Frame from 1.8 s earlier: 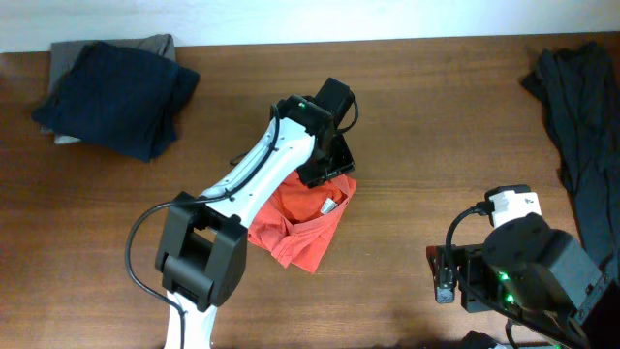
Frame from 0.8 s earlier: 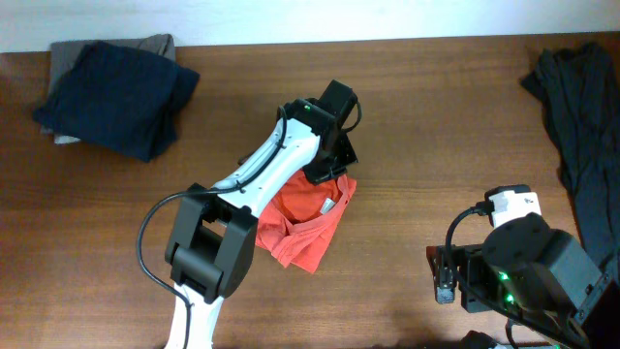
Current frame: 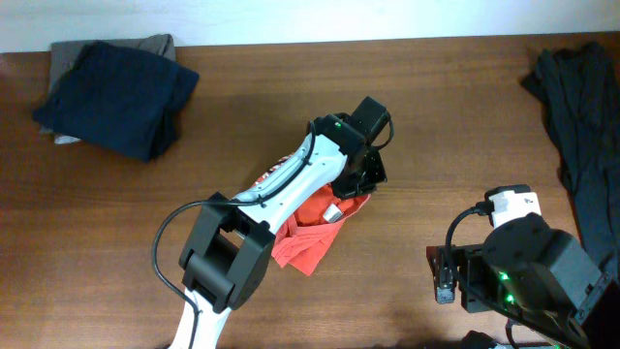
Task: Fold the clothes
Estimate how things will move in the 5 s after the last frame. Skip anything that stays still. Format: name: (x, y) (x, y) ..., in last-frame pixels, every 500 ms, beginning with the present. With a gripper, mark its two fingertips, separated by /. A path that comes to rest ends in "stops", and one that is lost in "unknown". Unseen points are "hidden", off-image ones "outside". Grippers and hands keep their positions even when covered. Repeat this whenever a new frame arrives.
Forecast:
robot's left gripper: (370, 189)/(371, 189) (379, 196)/(392, 193) (367, 192)/(413, 192) (290, 202)/(336, 208) (267, 213)/(311, 216) (270, 237)/(307, 239) (285, 242)/(285, 242) (285, 250)/(285, 250) (290, 266)/(299, 269) (281, 239)/(294, 241) (229, 205)/(257, 201)
robot's right gripper: (425, 250)/(490, 242) (425, 250)/(490, 242) (425, 250)/(490, 242) (425, 249)/(489, 242) (417, 246)/(482, 239) (414, 245)/(479, 237) (414, 245)/(479, 237) (414, 244)/(478, 237) (414, 244)/(478, 237) (406, 233)/(469, 228) (371, 194)/(371, 194)

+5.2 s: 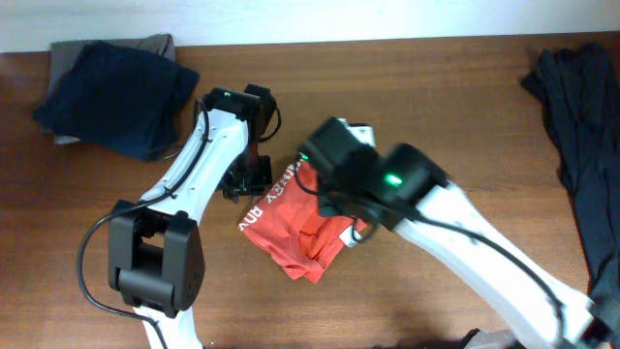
red T-shirt with white lettering: (307, 217) (307, 217) (307, 217) (305, 218) (302, 218) (298, 220) (301, 220) (303, 220) (285, 234) stops
robot's left gripper: (238, 202)/(252, 201) (258, 214)/(258, 214) (270, 212)/(270, 212) (266, 231)/(266, 231) (246, 232)/(246, 232) (241, 214)/(241, 214) (265, 238)/(265, 238) (267, 246)/(267, 246) (241, 250)/(243, 249) (216, 239)/(262, 231) (226, 190)/(267, 195)
robot's right gripper: (338, 190)/(338, 190) (344, 164)/(344, 164) (334, 179)/(334, 180) (335, 179)/(336, 179) (363, 175)/(363, 175) (339, 166)/(339, 166) (315, 186)/(315, 186) (335, 179)/(335, 179) (386, 151)/(386, 151) (365, 158)/(366, 158) (384, 169)/(420, 165)

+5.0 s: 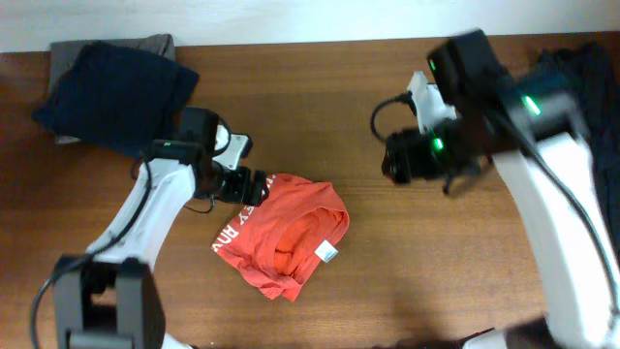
red T-shirt with white lettering: (285, 234) (285, 234) (286, 230) (265, 175) (258, 168) (251, 161) (247, 156) stops
robot's left gripper: (226, 190)/(267, 195) (248, 211)/(277, 220) (268, 214)/(269, 215) (241, 176)/(242, 175) (217, 162)/(229, 141) (191, 190)/(210, 175) (206, 177)/(206, 177) (228, 167)/(228, 167) (215, 177)/(215, 177) (178, 157)/(213, 146) (192, 170)/(225, 162)
robot's right gripper: (384, 169)/(420, 165) (411, 206)/(460, 191) (413, 208)/(462, 193) (412, 209)/(461, 194) (409, 211)/(458, 198) (405, 217)/(453, 205) (399, 216)/(446, 205) (392, 209)/(439, 199) stops

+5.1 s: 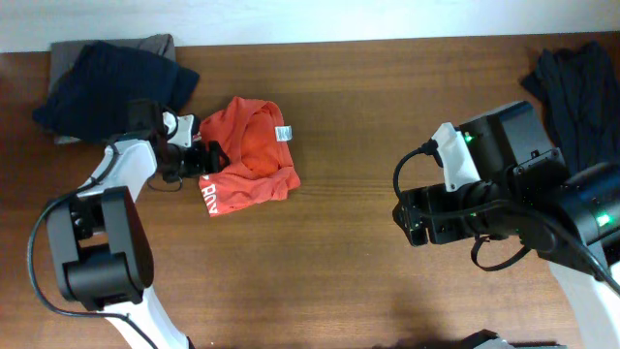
red T-shirt with white lettering: (247, 156) (256, 153) (242, 121) (202, 85) (156, 73) (127, 83) (122, 89) (123, 91) stops
robot's left gripper: (196, 170)/(228, 163) (232, 159)/(232, 159) (222, 111)/(224, 111) (190, 72)/(194, 72) (124, 64)/(128, 64) (89, 84)/(94, 82) (84, 128)/(109, 106) (125, 130)/(136, 116) (146, 131)/(154, 118) (139, 121)/(150, 98) (107, 108)/(129, 79)

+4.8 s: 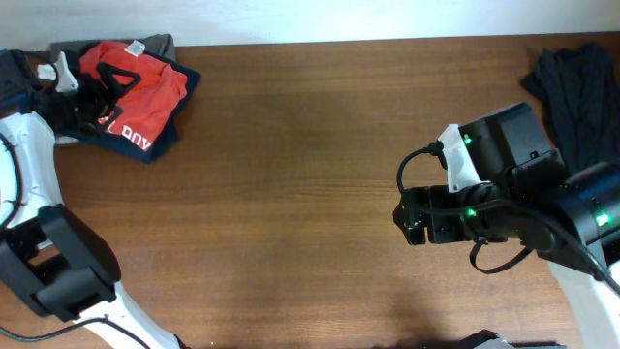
robot's left gripper: (123, 111)/(140, 81) (85, 113)/(111, 84) (72, 137)/(91, 108) (74, 125)/(90, 100) (88, 123)/(102, 101) (80, 110)/(84, 103) (54, 128)/(70, 104) (55, 68)/(55, 68) (107, 97)/(109, 96) (91, 86)/(92, 86) (132, 76)/(136, 74)

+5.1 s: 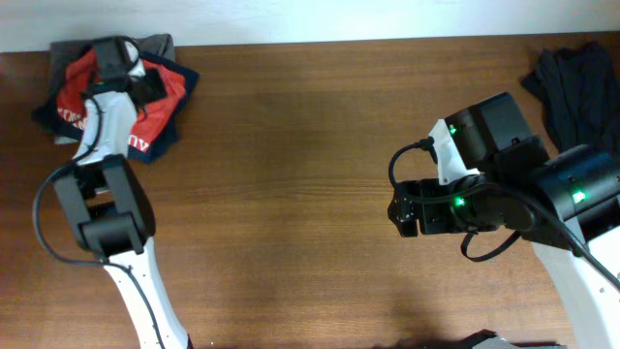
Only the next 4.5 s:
robot's left gripper: (150, 90)/(156, 88) (144, 83)/(151, 80) (77, 79)/(84, 76) (86, 104)/(102, 97) (10, 39)/(66, 18) (43, 113)/(118, 113) (137, 223)/(201, 238) (177, 217)/(229, 240) (229, 238)/(269, 283) (227, 236)/(268, 281)
robot's right gripper: (389, 211)/(439, 208) (389, 212)/(439, 208) (388, 211)/(438, 207) (385, 208)/(435, 206) (392, 194)/(444, 192) (480, 268)/(534, 256) (503, 297)/(552, 299) (516, 259)/(569, 274) (527, 247)/(576, 262) (528, 247)/(576, 262)

